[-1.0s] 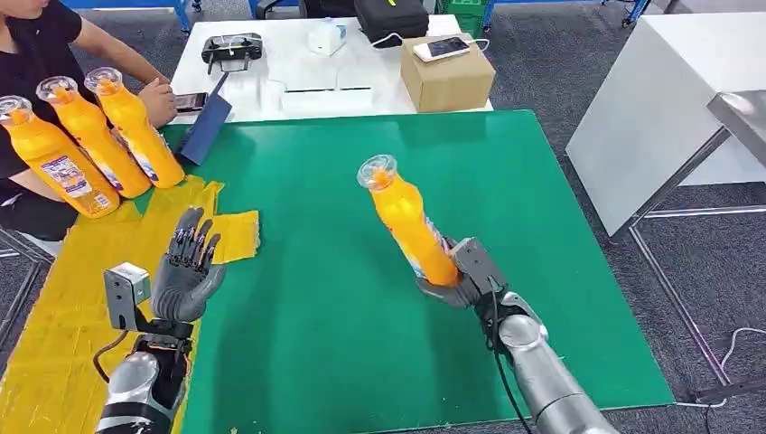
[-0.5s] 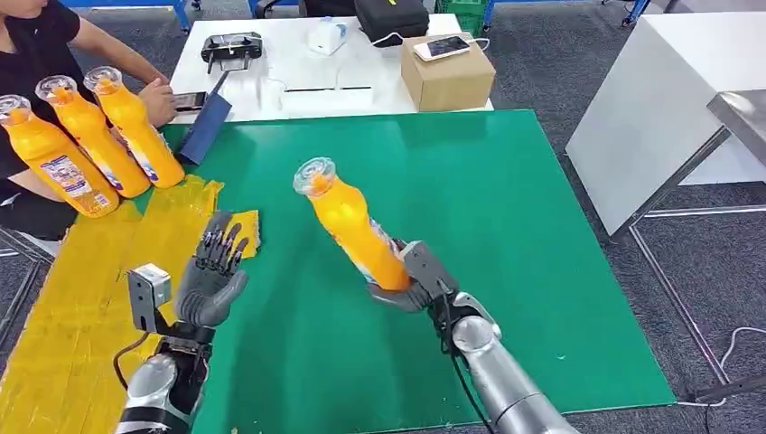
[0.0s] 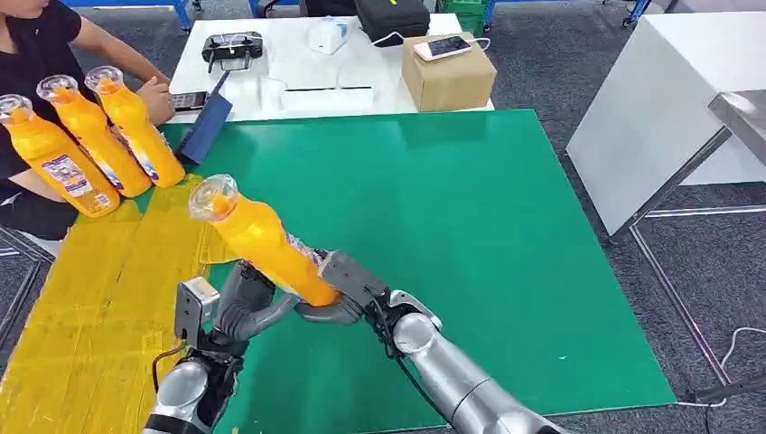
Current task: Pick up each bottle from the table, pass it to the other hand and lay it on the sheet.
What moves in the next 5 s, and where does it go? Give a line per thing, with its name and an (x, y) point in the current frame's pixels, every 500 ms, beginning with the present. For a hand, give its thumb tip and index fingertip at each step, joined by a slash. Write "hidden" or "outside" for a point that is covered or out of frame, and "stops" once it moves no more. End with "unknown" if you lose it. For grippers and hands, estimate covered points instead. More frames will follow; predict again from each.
orange juice bottle: (266, 243) (257, 252) (254, 263) (256, 271) (255, 273) (233, 281) (211, 289) (189, 296) (189, 294) (188, 291) (187, 288)
left robot hand: (293, 299)/(274, 249) (292, 301)/(278, 228) (292, 307)/(275, 229) (288, 319)/(285, 257) (286, 321)/(285, 258) (259, 319)/(257, 260) (233, 317)/(229, 262) (206, 315)/(201, 264) (208, 314)/(202, 254) (209, 313)/(203, 245) (213, 309)/(208, 245)
right robot hand: (298, 308)/(300, 252) (285, 321)/(291, 264) (275, 336)/(284, 277) (273, 344)/(285, 284) (274, 346)/(291, 282) (300, 324)/(301, 262) (326, 303)/(312, 242) (352, 281)/(322, 222) (349, 284)/(321, 225) stops
human hand on the right: (154, 84)/(169, 86) (156, 84)/(170, 88) (158, 85)/(172, 90) (153, 88)/(165, 92) (153, 88)/(165, 92) (155, 88)/(168, 93) (156, 88)/(170, 93) (158, 89)/(172, 94) (160, 93)/(175, 95) stops
human hand on the left: (164, 88)/(175, 103) (166, 89)/(180, 102) (166, 89)/(181, 97) (139, 78)/(153, 83) (144, 77)/(157, 83) (151, 82)/(164, 91) (158, 86)/(170, 99) (165, 91)/(177, 107) outside outside outside

